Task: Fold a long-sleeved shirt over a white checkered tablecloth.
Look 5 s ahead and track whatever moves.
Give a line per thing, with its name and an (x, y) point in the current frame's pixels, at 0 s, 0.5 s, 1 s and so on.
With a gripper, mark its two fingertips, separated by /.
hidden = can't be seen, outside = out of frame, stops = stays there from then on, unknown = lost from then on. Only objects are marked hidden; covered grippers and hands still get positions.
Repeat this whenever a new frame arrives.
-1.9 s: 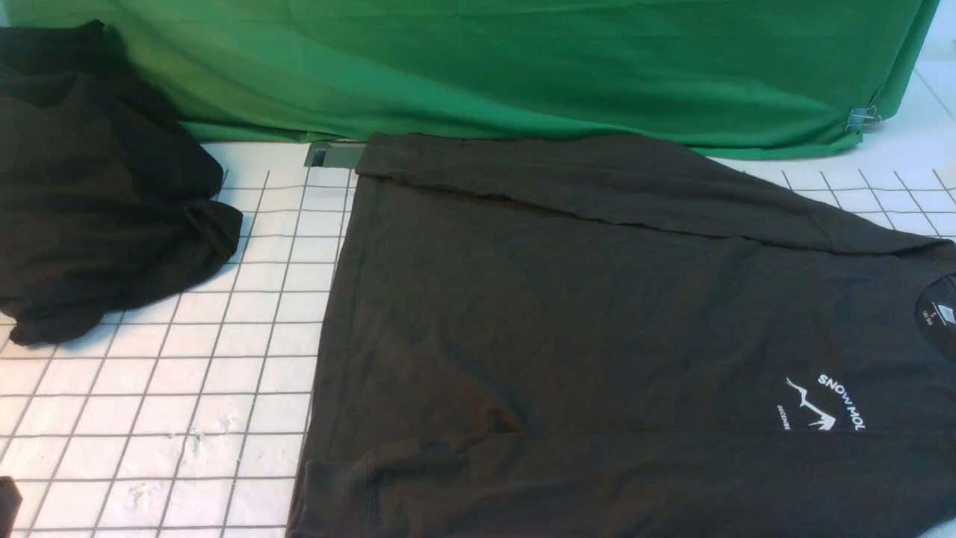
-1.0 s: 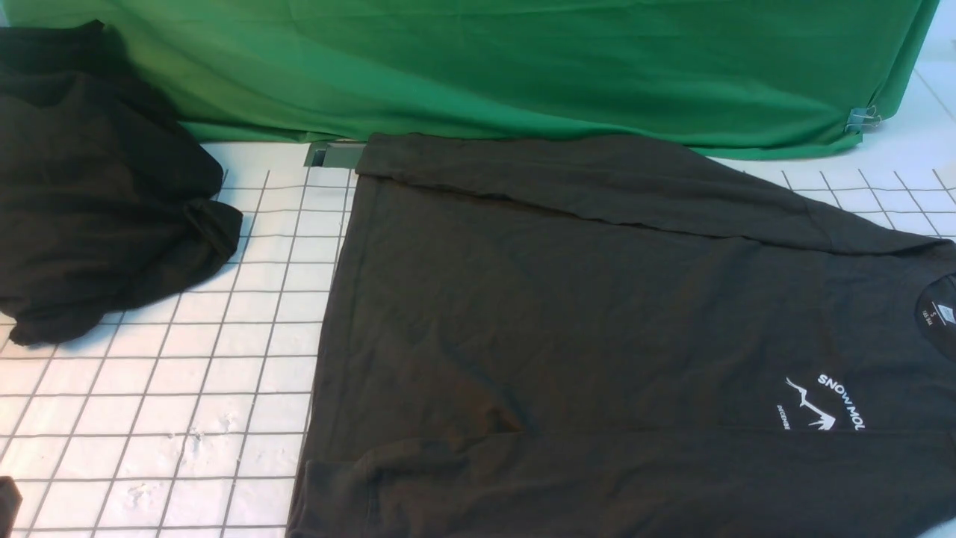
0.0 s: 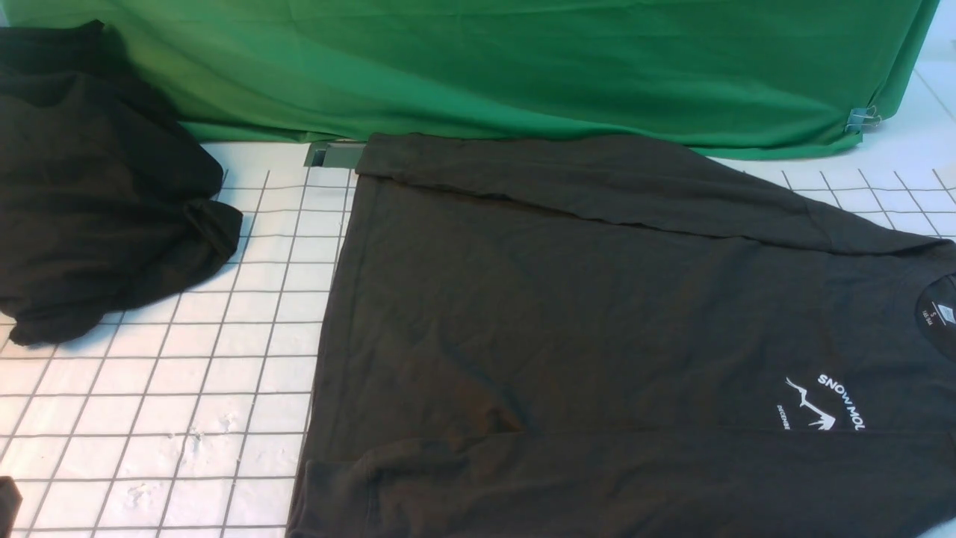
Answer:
robot's left gripper: (0, 493)/(1, 493) (41, 470)/(41, 470) outside outside (293, 455)/(303, 451) (313, 416)/(366, 420) (310, 480)/(361, 485) (314, 455)/(364, 460) (311, 462)/(350, 468) (325, 462)/(327, 463) (330, 448)/(332, 448)

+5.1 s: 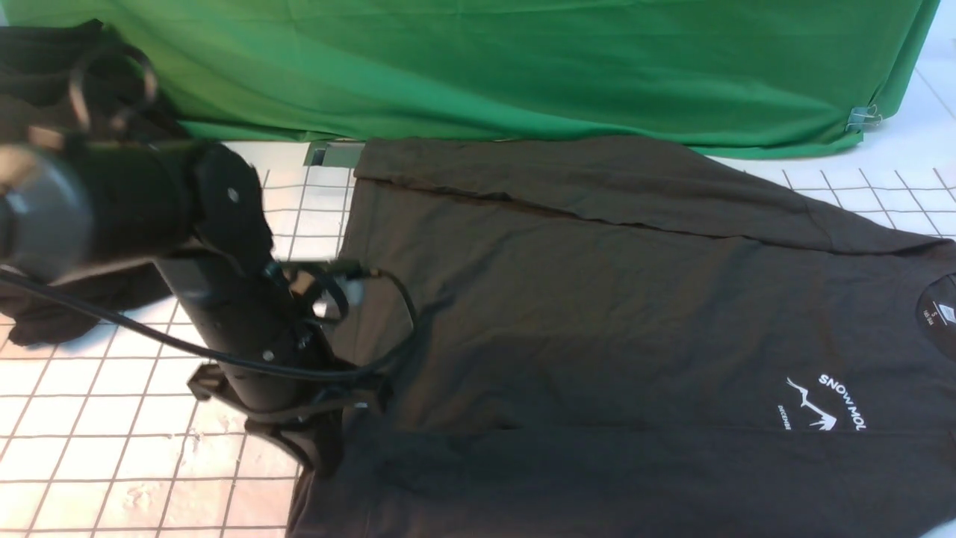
dark long-sleeved shirt: (633, 362) (633, 362) (633, 362) (633, 362) (624, 347) (618, 338) stops
robot's left gripper: (327, 464)/(330, 464) (315, 458)/(341, 462) (329, 479)/(334, 480) (336, 416)/(337, 416) (345, 180)/(345, 180) (367, 212)/(368, 211) (352, 160)/(385, 147) (380, 168)/(398, 147) (392, 179)/(409, 156) (387, 184)/(402, 159) (396, 175)/(400, 167)

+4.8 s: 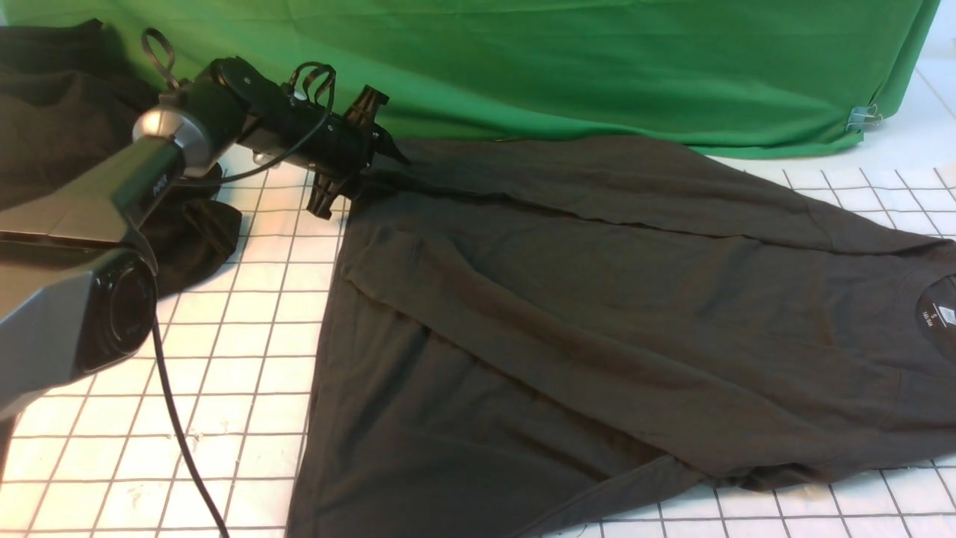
dark long-sleeved shirt: (615, 335) (615, 335) (612, 338) (612, 341) (612, 344) (612, 344) (612, 344) (608, 349) (603, 354) (589, 363) (587, 363)
robot's left gripper: (391, 185)/(403, 162) (409, 132)/(410, 131) (360, 73)/(361, 72) (351, 283)/(353, 282) (317, 330)/(354, 315) (247, 313)/(324, 293) outside/(333, 536) outside outside (177, 533)/(179, 532) (176, 530)/(178, 530)
robot's right gripper: outside outside outside outside outside outside outside outside outside outside/(882, 508) outside/(740, 517)

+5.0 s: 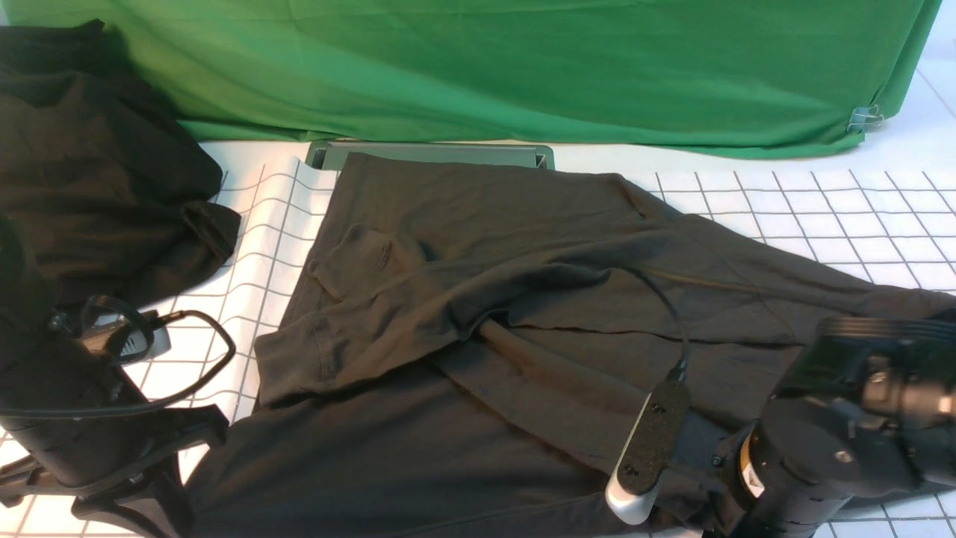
dark long-sleeved shirt: (587, 363) (587, 363) (586, 363) (583, 363) (579, 362) (578, 363) (577, 373) (574, 390) (571, 407) (576, 360) (580, 323)
robot's left gripper: (176, 530)/(178, 530) (176, 529)/(178, 529) (176, 529)/(178, 529) (163, 484)/(165, 483) (145, 474)/(147, 474) (145, 472)/(147, 472) (143, 472)/(145, 472) (139, 472)/(142, 472) (133, 488)/(135, 487) (231, 252)/(233, 251) (288, 163)/(289, 163)
robot's right gripper: outside/(740, 517) outside/(742, 489) outside/(728, 501) (716, 525)/(717, 524) (725, 523)/(726, 519) outside/(699, 494) (686, 533)/(688, 526) (716, 535)/(718, 529) outside (743, 351)/(746, 348) (710, 263)/(713, 260)

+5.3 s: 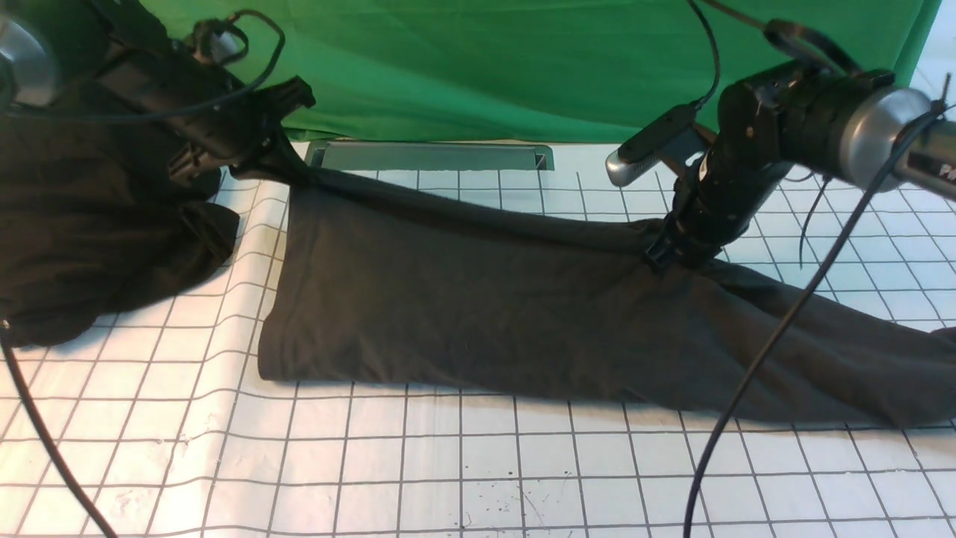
dark long-sleeved shirt: (580, 311) (580, 315) (580, 315) (580, 315) (580, 315) (635, 321) (691, 320) (639, 316) (597, 317) stops
robot's left gripper: (300, 176)/(301, 175) (291, 180)/(310, 168) (263, 91)/(298, 71) (274, 103)/(283, 99) (274, 104)/(285, 99) (269, 92)/(283, 85) (242, 124)/(257, 118) (242, 123)/(258, 116) (247, 139)/(267, 130) (304, 216)/(328, 206) (394, 294)/(436, 290)
robot's right gripper: (679, 257)/(687, 251) (662, 223)/(689, 207) (814, 178)/(816, 177) outside (939, 379)/outside outside outside (640, 124)/(651, 126) (472, 255)/(541, 257) (748, 170)/(827, 158) (788, 361)/(873, 348)

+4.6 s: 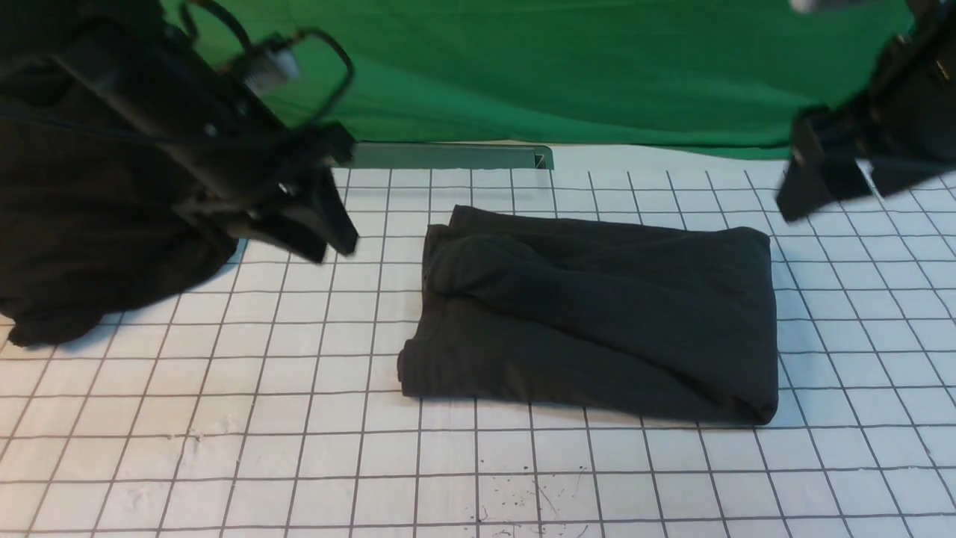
dark long-sleeved shirt: (597, 318) (597, 318) (599, 328) (601, 343) (603, 359) (604, 392) (603, 408) stops
robot's left gripper: (324, 251)/(349, 243) (406, 300)/(455, 297) (415, 371)/(470, 367) (450, 388)/(468, 384) (444, 412)/(447, 412) (443, 453)/(447, 453) (397, 463)/(447, 463) (373, 363)/(449, 367) (391, 332)/(406, 333) (405, 310)/(406, 310) (406, 293)/(407, 293)
robot's right gripper: (785, 204)/(871, 188) (778, 365)/(862, 354) (732, 438)/(803, 429) (743, 415)/(753, 413) (802, 429)/(806, 428) (815, 496)/(825, 494) (807, 509)/(853, 498) (871, 399)/(928, 383) outside outside outside

